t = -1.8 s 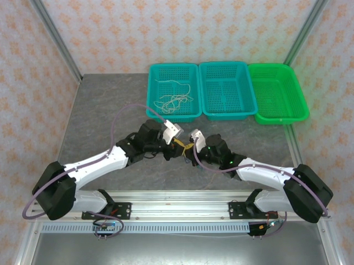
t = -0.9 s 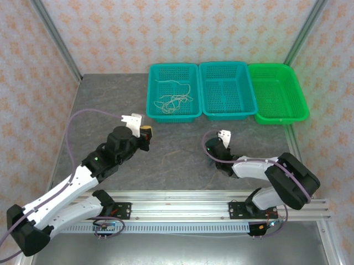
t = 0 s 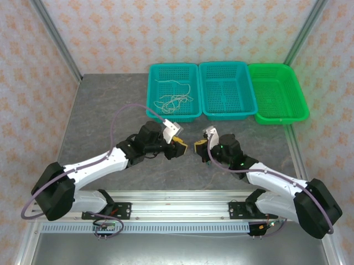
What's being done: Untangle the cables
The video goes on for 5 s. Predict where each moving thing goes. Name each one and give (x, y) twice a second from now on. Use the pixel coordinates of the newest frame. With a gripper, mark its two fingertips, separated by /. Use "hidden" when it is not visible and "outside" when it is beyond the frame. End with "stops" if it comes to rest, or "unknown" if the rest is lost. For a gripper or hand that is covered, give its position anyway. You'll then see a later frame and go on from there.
dark blue cable: (202, 154) (195, 155) (194, 154) (193, 153) (192, 153) (192, 153) (183, 146) (174, 139) (173, 143) (172, 147) (166, 157)
dark blue cable: hidden (198, 156) (199, 155) (200, 154) (200, 154) (200, 154) hidden hidden hidden (214, 139) (213, 139)
dark blue cable: hidden (198, 156) (199, 155) (200, 154) (200, 154) (200, 154) hidden hidden hidden (214, 139) (213, 139)
green cable: (209, 162) (207, 163) (210, 164) (211, 164) (211, 164) (211, 164) (217, 153) (222, 141) (221, 143) (219, 145) (215, 144)
robot's left gripper: (182, 142)/(187, 146) (189, 142)/(190, 143) (184, 139)/(184, 139) (185, 137)/(191, 140) (181, 146)/(188, 148) (185, 147)/(185, 147) (166, 132)/(166, 132) (144, 128)/(144, 128) (136, 135)/(136, 135) (138, 143)/(138, 143) (137, 155)/(149, 155)
robot's right gripper: (196, 144)/(196, 143) (192, 147)/(193, 147) (198, 145)/(200, 144) (198, 150)/(199, 150) (196, 150)/(197, 149) (199, 147)/(200, 146) (210, 135)/(213, 136) (228, 141)/(233, 145) (241, 143)/(242, 147) (228, 143)/(234, 149) (219, 140)/(229, 145)

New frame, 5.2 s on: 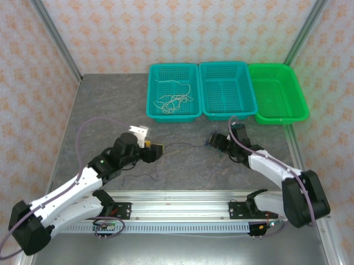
dark blue cable: (164, 159) (163, 159) (162, 159) (157, 159) (152, 159) (171, 129) (206, 79) (225, 60) (217, 87) (215, 98) (215, 99)
dark blue cable: (213, 139) (212, 140) (214, 141) (224, 143) (235, 144) (238, 145) (237, 145) (235, 144) (233, 143) (218, 144) (196, 146)
dark blue cable: (213, 139) (212, 140) (214, 141) (224, 143) (235, 144) (238, 145) (237, 145) (235, 144) (233, 143) (219, 144) (197, 146)
green cable: (213, 144) (214, 144) (217, 145) (227, 147) (237, 148) (240, 149) (238, 149) (236, 148) (234, 147) (221, 147) (201, 149)
robot's left gripper: (150, 143)/(162, 146) (189, 145)/(198, 156) (192, 135)/(200, 149) (197, 141)/(197, 141) (183, 134)/(183, 134) (171, 126)/(171, 126) (195, 49)/(196, 49) (222, 26)/(222, 26) (217, 66)/(217, 66) (201, 71)/(220, 75) (165, 98)/(183, 102)
robot's right gripper: (213, 140)/(224, 145) (216, 144)/(218, 145) (213, 146)/(213, 147) (214, 146)/(215, 146) (234, 143)/(235, 143) (244, 150)/(244, 151) (242, 152)/(242, 152) (239, 151)/(239, 152) (237, 150)/(237, 151) (233, 148)/(234, 149) (204, 147)/(205, 147)

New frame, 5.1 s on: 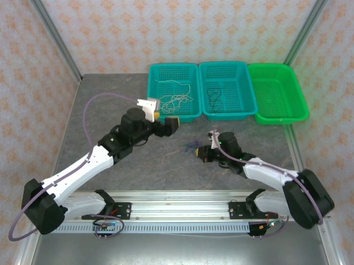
dark blue cable: (192, 146) (179, 157) (179, 157) (180, 156) (180, 152) (192, 143) (196, 143) (187, 147) (177, 146) (174, 142) (172, 141)
dark blue cable: (193, 146) (180, 157) (180, 157) (181, 157) (181, 152) (195, 142) (197, 142) (187, 147) (179, 147) (185, 142) (189, 142)
green cable: (197, 149) (189, 161) (189, 161) (189, 161) (187, 155) (201, 145) (201, 146) (191, 152) (184, 151) (191, 146) (196, 144)
robot's left gripper: (160, 114)/(177, 118) (163, 143)/(174, 142) (167, 152)/(174, 150) (171, 154)/(176, 153) (175, 155)/(175, 155) (163, 146)/(163, 146) (157, 149)/(158, 148) (169, 145)/(175, 144) (173, 144)/(173, 144) (148, 135)/(148, 135) (149, 142)/(149, 142)
robot's right gripper: (198, 151)/(198, 151) (186, 152)/(196, 149) (192, 148)/(202, 147) (189, 152)/(195, 151) (181, 157)/(189, 155) (204, 145)/(205, 146) (220, 147)/(220, 147) (188, 151)/(189, 151) (186, 152)/(187, 152) (206, 144)/(209, 146) (201, 139)/(215, 145)

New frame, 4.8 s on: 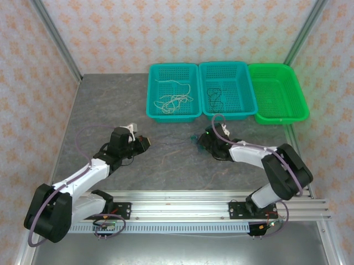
dark blue cable: (173, 140) (170, 141) (157, 142) (144, 143) (137, 144) (135, 145) (137, 143) (140, 141) (155, 139) (173, 140) (195, 126)
dark blue cable: (192, 140) (184, 144) (185, 145) (186, 146) (189, 152) (186, 154) (196, 155) (215, 156) (226, 155) (229, 155) (229, 155)
green cable: (199, 144) (191, 145) (202, 145) (214, 146) hidden hidden hidden (248, 167) (249, 166) stops
robot's left gripper: (149, 142)/(149, 142) (149, 141)/(149, 141) (133, 143)/(133, 143) (111, 145)/(111, 145) (109, 150)/(109, 150) (111, 148)/(111, 148) (99, 154)/(99, 154) (111, 147)/(111, 147) (142, 126)/(142, 126) (169, 130)/(169, 130) (163, 124)/(176, 130)
robot's right gripper: (203, 140)/(212, 147) (190, 133)/(205, 135) (202, 138)/(210, 141) (226, 140)/(233, 146) (236, 138)/(249, 148) (193, 144)/(207, 143) (218, 146)/(218, 146) (218, 143)/(226, 148) (183, 135)/(199, 130) (171, 142)/(183, 128) (193, 115)/(193, 115)

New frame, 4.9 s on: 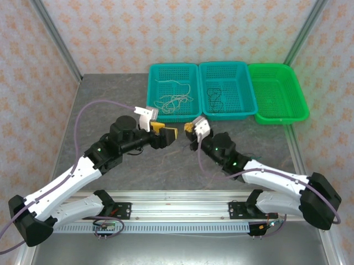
dark blue cable: (185, 143) (238, 60) (234, 73) (230, 87) (227, 98) stops
dark blue cable: (229, 155) (229, 155) (229, 155) (229, 155) (229, 155) (229, 155) (224, 152) (185, 150) (168, 150) (168, 147) (168, 144)
green cable: (250, 163) (250, 165) (250, 165) (250, 165) (250, 166) hidden hidden (243, 157) (244, 156) (244, 154) (244, 152)
robot's left gripper: (165, 125)/(177, 130) (157, 123)/(172, 131) (153, 125)/(170, 131) (181, 140)/(197, 144) (215, 151)/(226, 153) (222, 150)/(223, 150) (215, 146)/(215, 146) (170, 135)/(170, 135) (161, 140)/(161, 140) (161, 140)/(161, 140) (152, 138)/(159, 138)
robot's right gripper: (186, 125)/(186, 125) (236, 60)/(236, 60) (224, 85)/(240, 89) (240, 125)/(252, 134) (239, 150)/(250, 158) (235, 154)/(245, 163) (238, 157)/(241, 162) (246, 161)/(247, 162) (218, 138)/(227, 142) (174, 154)/(183, 150) (174, 144)/(174, 144)

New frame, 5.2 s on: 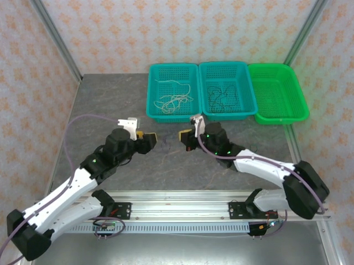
dark blue cable: (168, 142) (172, 129) (177, 116) (188, 105) (208, 99) (223, 93) (221, 82) (227, 78) (225, 97) (225, 100) (225, 100)
robot's left gripper: (143, 133)/(154, 134) (150, 139)/(165, 145) (162, 129)/(177, 140) (186, 117)/(197, 121) (182, 116)/(182, 116) (136, 134)/(136, 134) (176, 88)/(176, 88) (221, 83)/(222, 83) (211, 87)/(225, 87) (185, 91)/(200, 90) (164, 126)/(179, 129)
robot's right gripper: (180, 134)/(180, 134) (182, 119)/(182, 119) (184, 106)/(184, 106) (192, 93)/(192, 93) (234, 84)/(234, 84) (278, 78)/(278, 78) (260, 59)/(260, 59) (245, 68)/(245, 68) (232, 76)/(238, 80) (237, 93)/(245, 100) (252, 140)/(264, 153)

